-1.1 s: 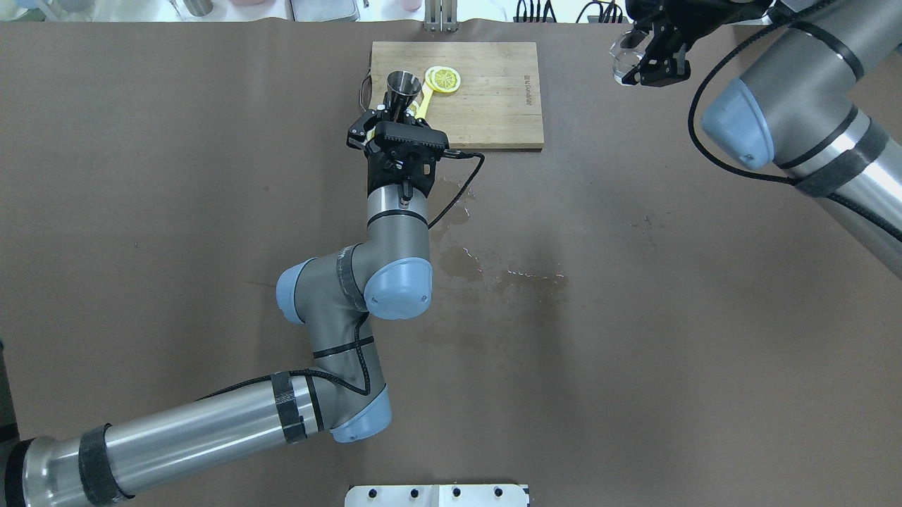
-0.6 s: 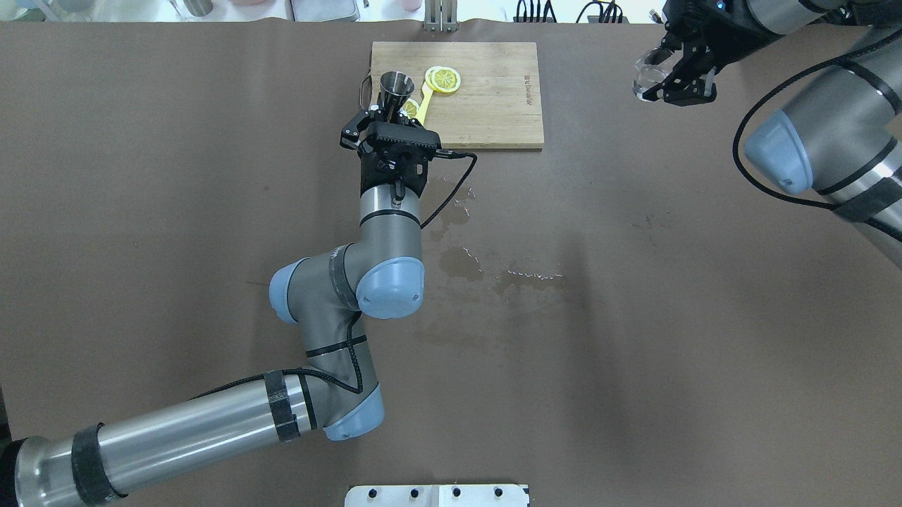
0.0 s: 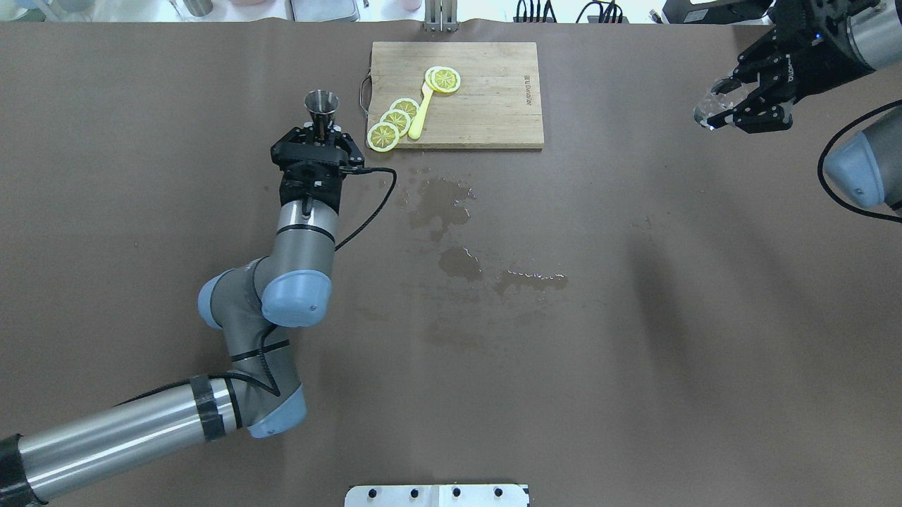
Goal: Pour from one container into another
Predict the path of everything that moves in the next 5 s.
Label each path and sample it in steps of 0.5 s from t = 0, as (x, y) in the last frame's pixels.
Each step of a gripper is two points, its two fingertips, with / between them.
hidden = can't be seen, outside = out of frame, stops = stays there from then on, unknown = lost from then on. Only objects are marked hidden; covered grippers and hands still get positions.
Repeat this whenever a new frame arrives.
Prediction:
steel jigger: (328, 125) (220, 119) (155, 147) (134, 186) (114, 224) (116, 229) (117, 235) stops
small clear glass cup: (716, 106) (730, 153) (713, 166) (708, 174) (703, 182) (700, 182) (696, 182) stops
robot's left gripper: (303, 110)/(315, 112) (216, 109)/(228, 111) (152, 135)/(165, 136) (121, 186)/(133, 185) (111, 212)/(123, 210) (110, 216)/(121, 213) (108, 222)/(130, 217) (95, 233)/(150, 221) (86, 240)/(145, 233) (78, 244)/(139, 240) (122, 250)/(188, 249)
robot's right gripper: (712, 128)/(713, 101) (728, 165)/(724, 140) (711, 180)/(707, 156) (694, 184)/(691, 159) (698, 200)/(695, 176) (697, 205)/(693, 181) (695, 205)/(691, 180) (698, 210)/(691, 169) (697, 210)/(690, 166) (697, 210)/(690, 164) (701, 199)/(697, 153)

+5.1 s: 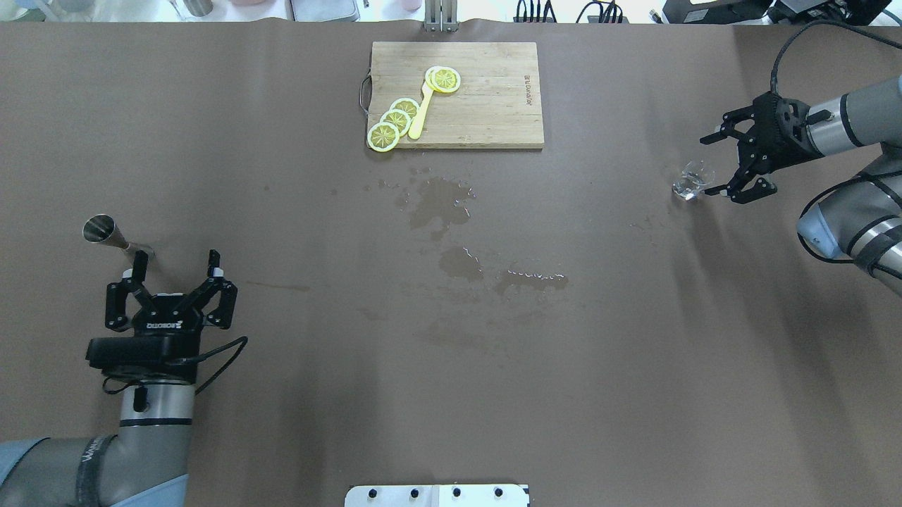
robot's left gripper: (145, 250)/(212, 249) (229, 231)/(296, 234) (228, 167)/(296, 181) (206, 135)/(270, 152) (157, 160)/(215, 168) (97, 141)/(145, 158) outside/(26, 166) outside outside outside outside
robot's right gripper: (704, 193)/(700, 146) (707, 165)/(709, 118) (702, 134)/(714, 94) (748, 79)/(775, 49) (800, 63)/(838, 45) (859, 58)/outside outside outside outside outside outside

